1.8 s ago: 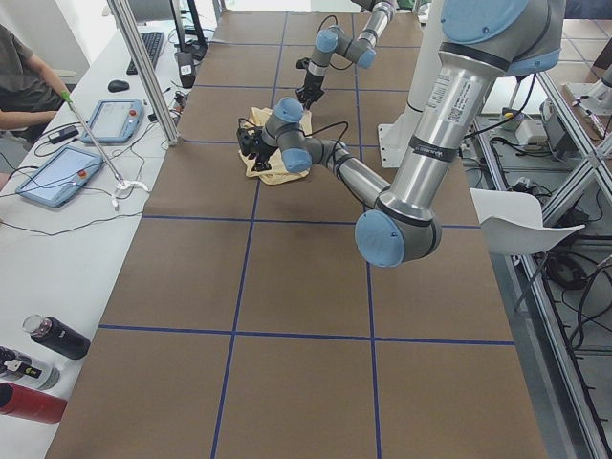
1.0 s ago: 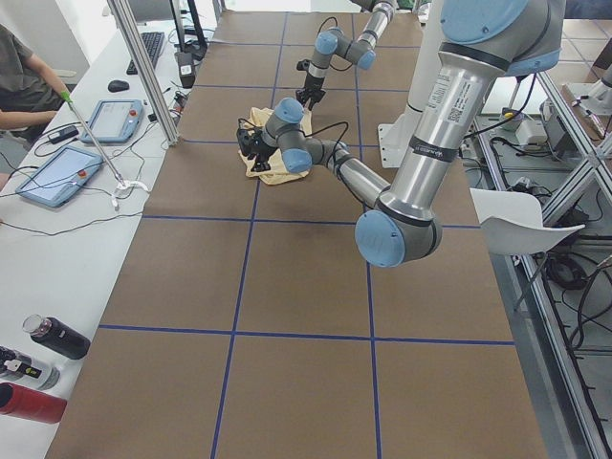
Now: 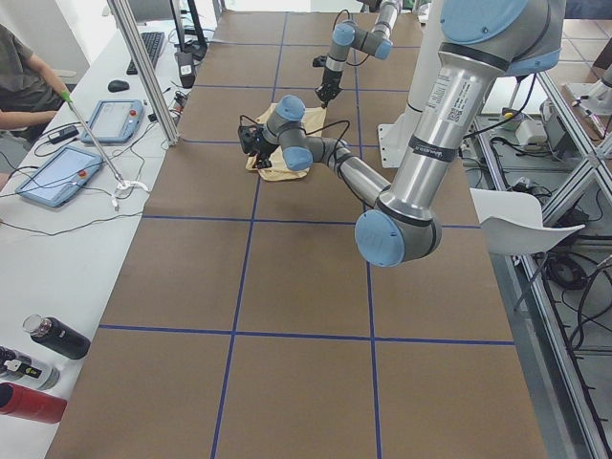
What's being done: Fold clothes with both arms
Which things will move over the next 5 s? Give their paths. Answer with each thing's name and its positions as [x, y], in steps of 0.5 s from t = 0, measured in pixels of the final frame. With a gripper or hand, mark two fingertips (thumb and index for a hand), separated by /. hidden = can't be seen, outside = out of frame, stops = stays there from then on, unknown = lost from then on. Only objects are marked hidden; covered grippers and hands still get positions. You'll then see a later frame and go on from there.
pale yellow garment: [286, 142] [301, 137] [315, 133] [327, 129] [327, 129] [327, 129] [324, 131] [317, 134] [307, 139] [296, 143] [290, 145]
robot's left gripper: [255, 168]/[252, 157] [262, 154]/[259, 143] [276, 145]/[273, 134] [308, 151]/[304, 141] [325, 163]/[321, 154] [330, 165]/[326, 157] [325, 158]/[325, 158] [301, 158]/[301, 157] [261, 155]/[261, 155] [244, 163]/[245, 152] [256, 161]/[257, 150]
robot's right gripper: [322, 107]/[322, 107] [358, 108]/[359, 107] [378, 107]/[382, 104] [356, 95]/[370, 89] [313, 81]/[329, 78] [303, 80]/[319, 78] [303, 81]/[319, 78] [302, 80]/[319, 77] [301, 79]/[317, 76] [298, 83]/[314, 80] [295, 103]/[312, 102]

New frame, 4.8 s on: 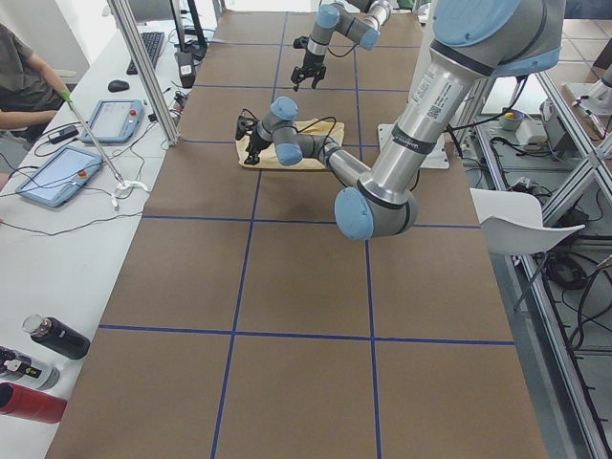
person's hand: [68, 94]/[69, 99] [71, 88]/[74, 91] [75, 83]/[79, 83] [78, 77]/[84, 75] stops
robot's left gripper: [250, 163]/[251, 151] [260, 161]/[261, 149] [261, 161]/[262, 148] [261, 160]/[262, 148] [262, 160]/[263, 147] [262, 159]/[263, 147] [263, 158]/[263, 146] [263, 157]/[264, 145] [266, 155]/[266, 142] [290, 150]/[285, 137] [322, 155]/[315, 144]
robot's right gripper: [295, 94]/[312, 92] [302, 112]/[319, 111] [318, 124]/[335, 121] [322, 129]/[338, 126] [322, 127]/[338, 123] [325, 127]/[341, 123] [326, 128]/[341, 125] [332, 128]/[334, 128] [333, 125]/[334, 125] stops

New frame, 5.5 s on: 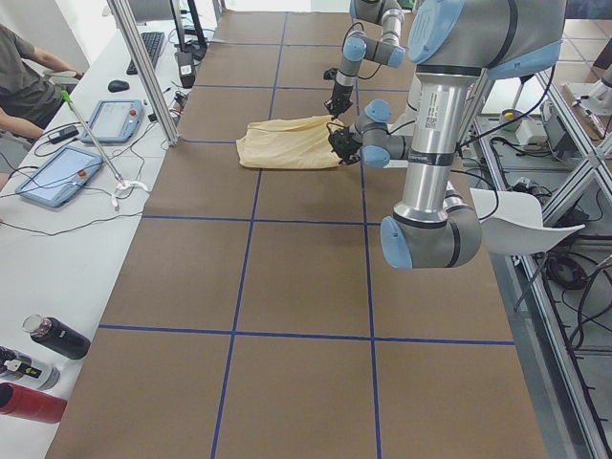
pale yellow garment: [291, 144] [291, 144] [291, 144] [291, 144] [298, 142] [309, 141] [303, 143] [295, 145] [287, 148] stops
robot's left gripper: [340, 163]/[333, 152] [342, 164]/[336, 154] [343, 163]/[338, 155] [340, 159]/[340, 159] [350, 147]/[350, 146] [355, 125]/[355, 125] [324, 130]/[324, 130] [301, 136]/[300, 136] [276, 148]/[276, 148] [250, 167]/[245, 157] [255, 166]/[249, 149]
robot's right gripper: [334, 120]/[334, 120] [334, 120]/[334, 120] [334, 120]/[334, 120] [334, 120]/[334, 119] [336, 113]/[336, 113] [336, 99]/[337, 99] [313, 103]/[314, 103] [294, 112]/[295, 112] [278, 117]/[279, 117] [246, 115]/[260, 114] [241, 103]/[260, 101]

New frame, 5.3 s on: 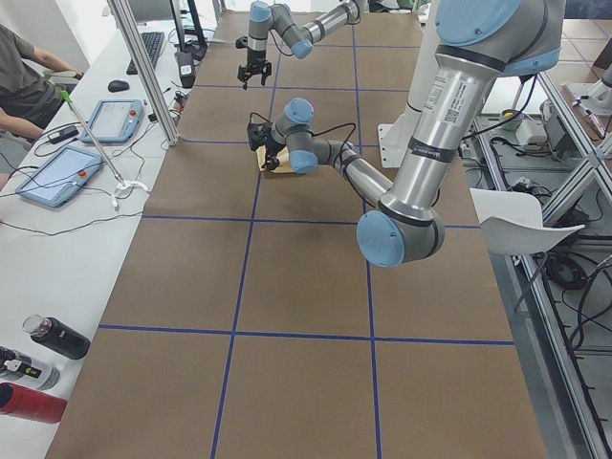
robot's left gripper: [265, 168]/[262, 148] [274, 193]/[280, 170] [244, 255]/[263, 234] [232, 303]/[257, 279] [236, 322]/[262, 297] [225, 316]/[252, 291] [229, 315]/[253, 288] [242, 320]/[261, 290] [246, 316]/[261, 285] stops
robot's right gripper: [247, 86]/[263, 82] [262, 50]/[271, 43] [278, 15]/[281, 7] outside outside outside outside [303, 1]/outside [303, 5]/outside stops

